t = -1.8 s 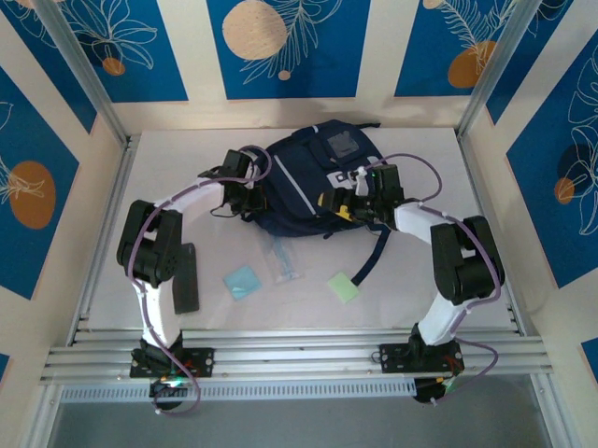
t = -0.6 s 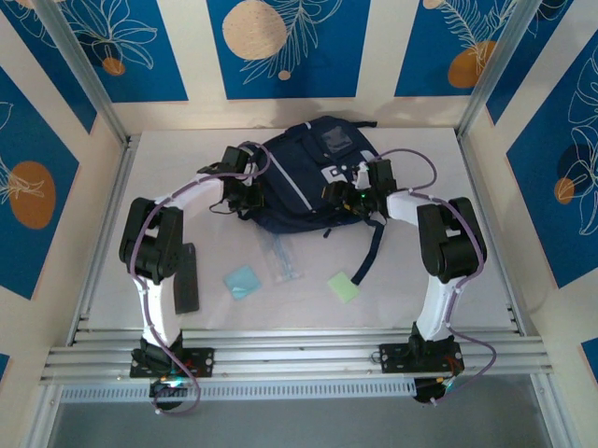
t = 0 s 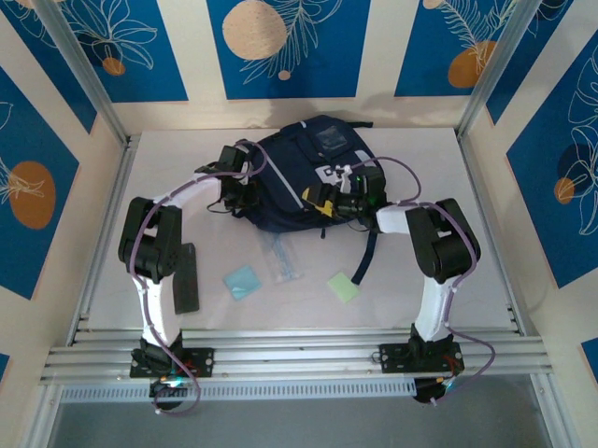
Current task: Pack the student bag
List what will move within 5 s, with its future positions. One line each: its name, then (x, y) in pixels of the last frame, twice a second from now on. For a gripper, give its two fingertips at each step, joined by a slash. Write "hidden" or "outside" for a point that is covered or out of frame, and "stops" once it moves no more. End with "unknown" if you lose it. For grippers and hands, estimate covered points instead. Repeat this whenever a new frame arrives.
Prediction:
robot's left gripper: (255, 203)/(255, 203) (246, 201)/(261, 200) (272, 200)/(291, 196) (306, 214)/(323, 213) (295, 202)/(309, 202) (296, 200)/(308, 202) (308, 201)/(320, 203) (306, 196)/(316, 199) (303, 200)/(311, 202) (299, 204)/(307, 206) (303, 206)/(303, 206)
robot's right gripper: (303, 197)/(315, 206) (315, 193)/(332, 199) (370, 197)/(388, 210) (374, 200)/(374, 200) (357, 223)/(357, 223) (356, 223)/(356, 223) stops

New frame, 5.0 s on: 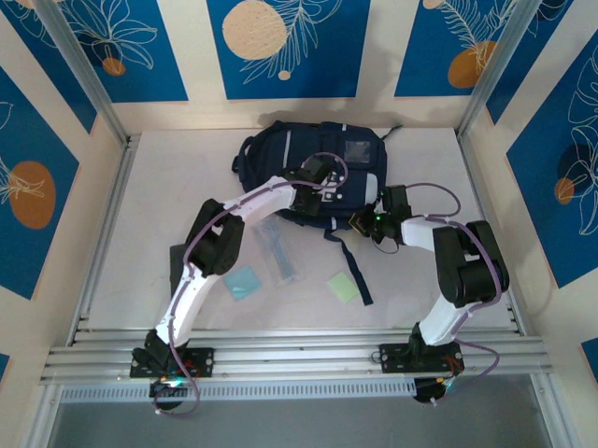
navy blue backpack: (315, 173) (313, 174) (315, 174) (321, 173) (327, 172) (328, 172) (328, 173) (328, 174) (327, 174) (331, 175) (338, 175)
robot's left gripper: (303, 206)/(303, 206) (289, 206)/(289, 206) (278, 196)/(278, 196) (285, 198)/(285, 198) (307, 199)/(308, 199) (310, 203)/(310, 203) (300, 202)/(311, 201) (281, 201)/(300, 197) (270, 190)/(290, 184) (292, 188)/(292, 188) (303, 189)/(304, 189)
robot's right gripper: (351, 224)/(352, 224) (356, 226)/(356, 226) (367, 219)/(368, 219) (372, 205)/(380, 215) (336, 215)/(351, 235) (336, 211)/(343, 225) (339, 214)/(340, 217) (330, 213)/(335, 217) (307, 201)/(316, 205) (300, 211)/(311, 215) (307, 211)/(320, 213)

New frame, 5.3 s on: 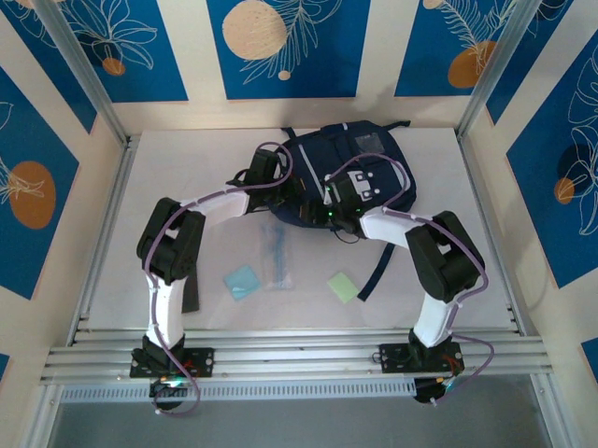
clear plastic stationery pouch: (277, 256) (277, 256) (277, 256) (277, 256) (277, 256) (277, 256) (277, 256) (278, 264) stops
robot's left gripper: (304, 189)/(305, 189) (304, 183)/(304, 183) (307, 185)/(307, 185) (297, 187)/(311, 185) (315, 216)/(328, 220) (312, 220)/(321, 223) (315, 226)/(317, 227) (337, 218)/(337, 218) (334, 217)/(334, 217) (295, 203)/(295, 203) (320, 206)/(320, 206)
robot's right gripper: (306, 212)/(321, 213) (300, 207)/(305, 211) (296, 204)/(302, 207) (330, 221)/(343, 229) (342, 224)/(355, 236) (347, 223)/(360, 236) (351, 225)/(364, 239) (345, 222)/(359, 240) (351, 221)/(351, 221) (361, 219)/(361, 220) (383, 198)/(385, 200)

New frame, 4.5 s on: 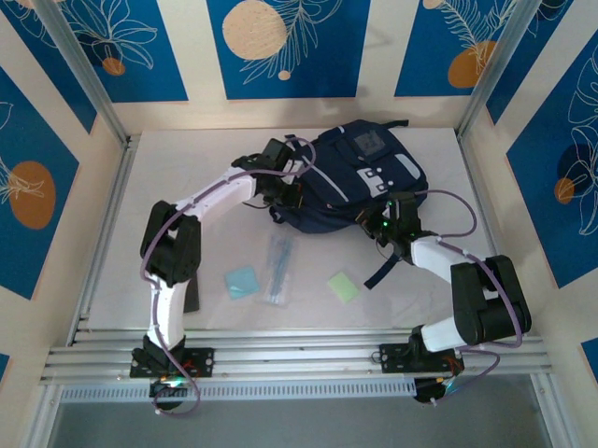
navy blue backpack: (349, 177) (348, 181) (348, 184) (349, 185) (349, 188) (344, 189) (341, 189) stops
robot's left gripper: (295, 203)/(295, 203) (321, 206)/(321, 206) (342, 204)/(342, 204) (343, 216)/(343, 216) (299, 210)/(299, 211) (286, 191)/(286, 191) (285, 173)/(285, 173) (250, 182)/(271, 181) (253, 226)/(279, 228) (255, 257)/(273, 256) (257, 257)/(272, 258)
robot's right gripper: (361, 220)/(361, 220) (383, 198)/(385, 200) (374, 188)/(387, 207) (360, 207)/(361, 209) (367, 204)/(368, 206) (366, 200)/(367, 201) (364, 199)/(366, 200) (353, 193)/(363, 202) (351, 198)/(374, 216) (344, 214)/(371, 230) (349, 215)/(375, 230)

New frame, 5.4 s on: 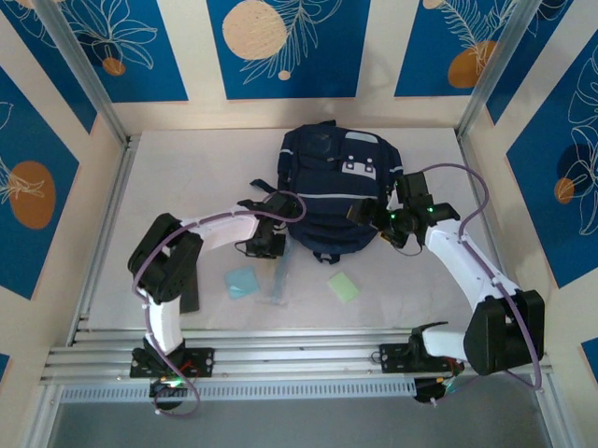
clear plastic stationery pouch: (277, 267) (277, 264) (272, 237) (288, 220) (306, 202) (311, 199) (318, 198) (328, 203) (342, 206) (360, 204) (379, 202)
robot's left gripper: (270, 259)/(270, 259) (268, 252)/(268, 252) (266, 218)/(266, 218) (279, 209)/(280, 209) (305, 176)/(305, 176) (310, 175)/(310, 175) (310, 182)/(310, 182) (319, 186)/(319, 185) (304, 197)/(317, 194) (314, 203)/(329, 215) (322, 210)/(326, 215)
robot's right gripper: (353, 219)/(380, 235) (338, 219)/(362, 231) (315, 227)/(337, 235) (294, 235)/(318, 239) (313, 205)/(329, 212) (317, 205)/(324, 212) (327, 205)/(329, 209) (331, 214)/(331, 214) (364, 207)/(364, 207) (387, 196)/(387, 196) (393, 196)/(393, 197)

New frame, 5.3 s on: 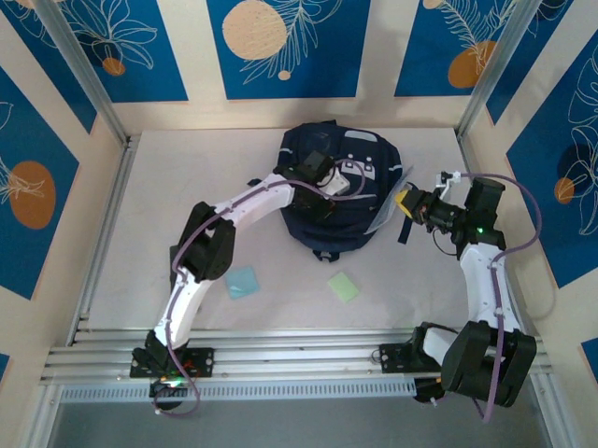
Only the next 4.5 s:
clear plastic stationery pouch: (390, 201) (392, 200) (368, 200) (364, 207) (361, 197) hidden hidden hidden hidden hidden
robot's left gripper: (326, 210)/(326, 210) (340, 189)/(341, 189) (347, 178)/(347, 178) (346, 175)/(346, 175) (347, 172)/(347, 172) (342, 174)/(342, 174) (283, 172)/(304, 167) (193, 228)/(226, 219) (170, 263)/(202, 251) (167, 270)/(199, 260)
robot's right gripper: (397, 198)/(397, 198) (400, 197)/(400, 197) (363, 190)/(363, 191) (370, 218)/(370, 218) (362, 207)/(362, 207) (344, 193)/(349, 200) (354, 215)/(376, 234) (350, 221)/(376, 236) (340, 218)/(368, 232) (343, 217)/(371, 231)

